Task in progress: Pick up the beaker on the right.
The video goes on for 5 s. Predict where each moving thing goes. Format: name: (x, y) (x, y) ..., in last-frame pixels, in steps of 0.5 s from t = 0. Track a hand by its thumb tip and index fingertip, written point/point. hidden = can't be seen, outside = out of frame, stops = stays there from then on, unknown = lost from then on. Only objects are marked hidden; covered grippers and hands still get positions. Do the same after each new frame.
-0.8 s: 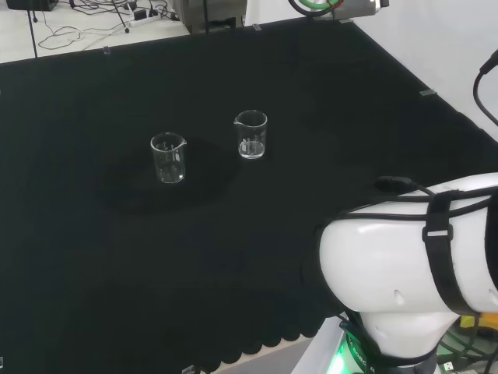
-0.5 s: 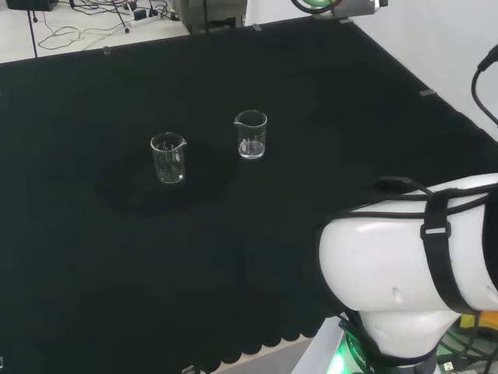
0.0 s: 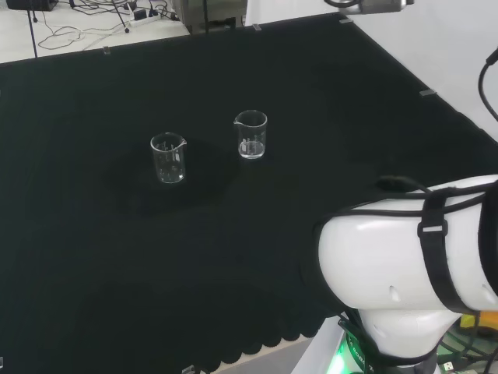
robot hand: outside outside outside outside (296, 70)/(301, 41) (288, 56)/(291, 21) (277, 100)/(277, 67) (270, 117)/(268, 84) (265, 124)/(260, 91) (263, 129)/(255, 96) (262, 132)/(254, 99)

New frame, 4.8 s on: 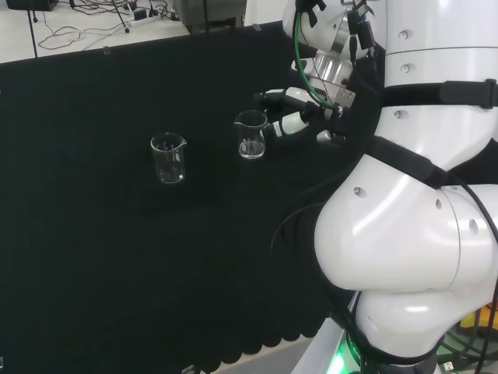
robot hand: (263, 131)/(254, 97) (260, 134)/(252, 101) (257, 137)/(250, 104) (254, 140)/(248, 107) (251, 140)/(246, 106) (247, 141)/(242, 106) (245, 142)/(240, 108) (246, 141)/(240, 108) (244, 141)/(238, 111) (242, 142)/(236, 117) (244, 136)/(238, 114)

